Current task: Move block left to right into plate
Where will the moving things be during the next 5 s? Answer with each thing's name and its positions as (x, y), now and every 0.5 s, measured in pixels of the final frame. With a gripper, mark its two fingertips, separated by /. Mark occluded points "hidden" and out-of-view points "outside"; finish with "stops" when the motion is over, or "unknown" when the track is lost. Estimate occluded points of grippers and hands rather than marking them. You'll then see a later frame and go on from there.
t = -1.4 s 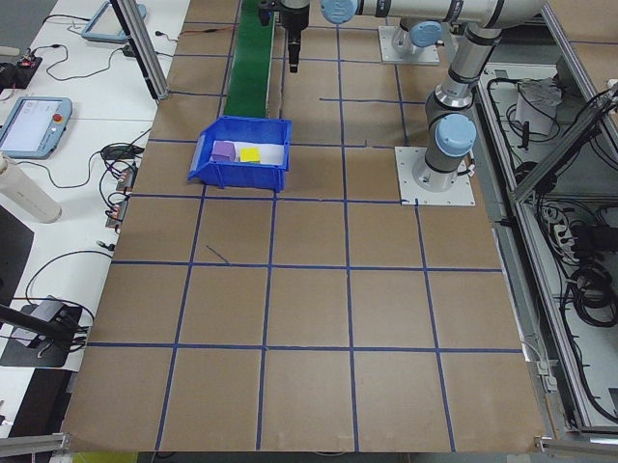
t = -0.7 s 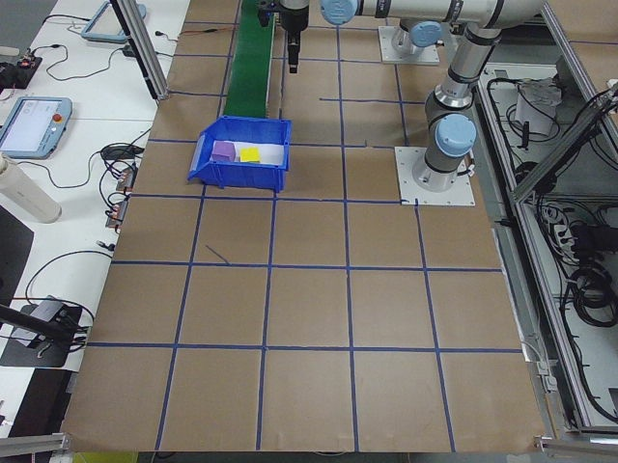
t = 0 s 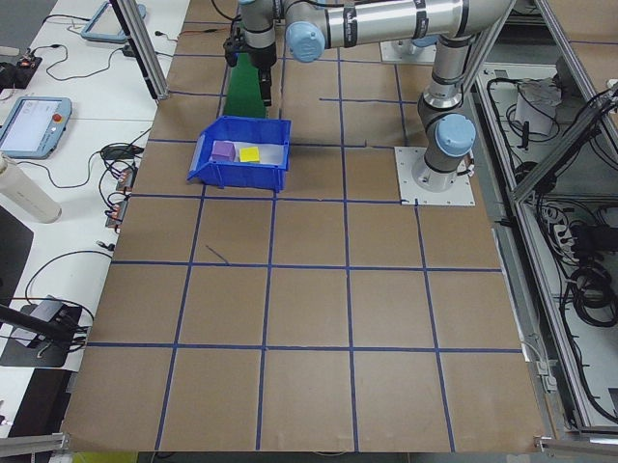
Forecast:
purple block: (223, 153) (223, 153) (223, 153) (224, 146) (226, 129) (229, 115) (234, 110) (240, 105) (244, 100) (246, 94) (247, 88)
robot's left gripper: (267, 107)/(267, 87) (231, 141)/(233, 121) (221, 157)/(225, 137) (218, 162)/(221, 150) (217, 155)/(220, 142) (222, 118)/(226, 105) (232, 97)/(235, 86) (240, 110)/(244, 93) (237, 98)/(242, 81) (240, 91)/(245, 73) (242, 135)/(242, 115)

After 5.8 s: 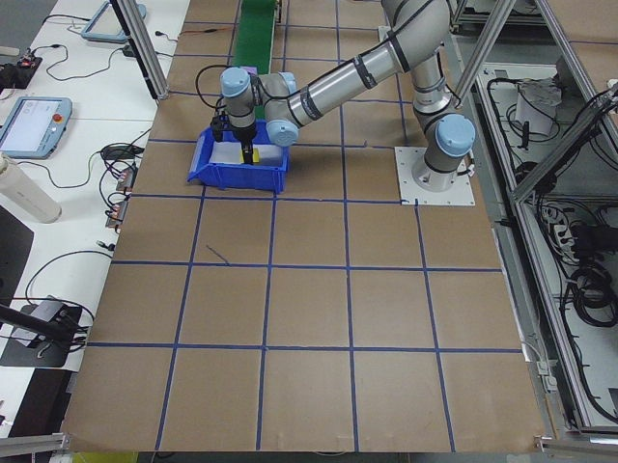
purple block: (247, 78) (248, 72) (249, 68) hidden hidden hidden hidden hidden hidden (254, 33) hidden
yellow block: (250, 157) (249, 157) (248, 148) (248, 122) (248, 96) (248, 92) (248, 94) (248, 92) (247, 89) (247, 85) (248, 79)
robot's left gripper: (250, 168)/(249, 150) (250, 166)/(250, 159) (246, 159)/(246, 155) (242, 117)/(243, 113) (247, 91)/(249, 87) (250, 97)/(251, 93) (246, 100)/(251, 85) (244, 92)/(250, 77) (262, 61)/(267, 45) (289, 62)/(292, 46) (290, 73)/(290, 55)
robot's right gripper: outside outside outside outside (264, 7)/outside (253, 20)/(258, 12) (249, 32)/(255, 25) (244, 36)/(251, 29) (248, 41)/(252, 37) (249, 33)/(250, 31) outside

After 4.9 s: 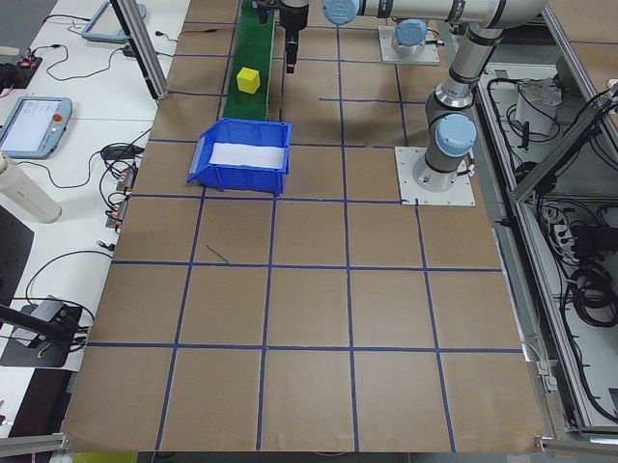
yellow block: (248, 80) (249, 75) (250, 70) (250, 65) (251, 60) (252, 54) (252, 49) (253, 44) (253, 39) (254, 34) (255, 30)
robot's right gripper: (256, 1)/outside outside outside outside outside outside outside outside (264, 6)/outside (256, 18)/(265, 13) (251, 24)/(259, 20)

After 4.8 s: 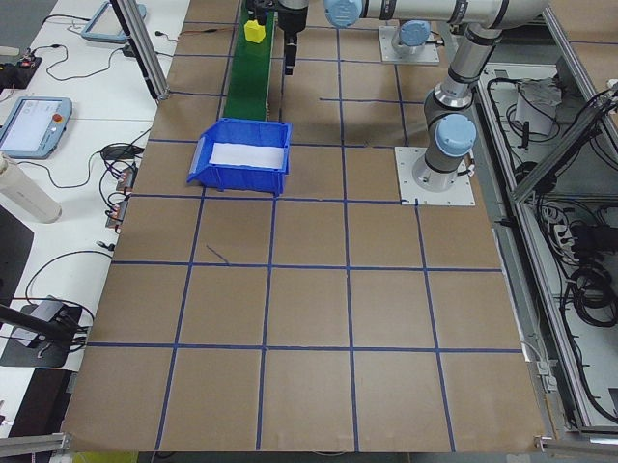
robot's right gripper: (252, 21)/(262, 17) (253, 31)/(258, 27) (256, 26)/(258, 23) outside outside outside outside outside outside outside outside

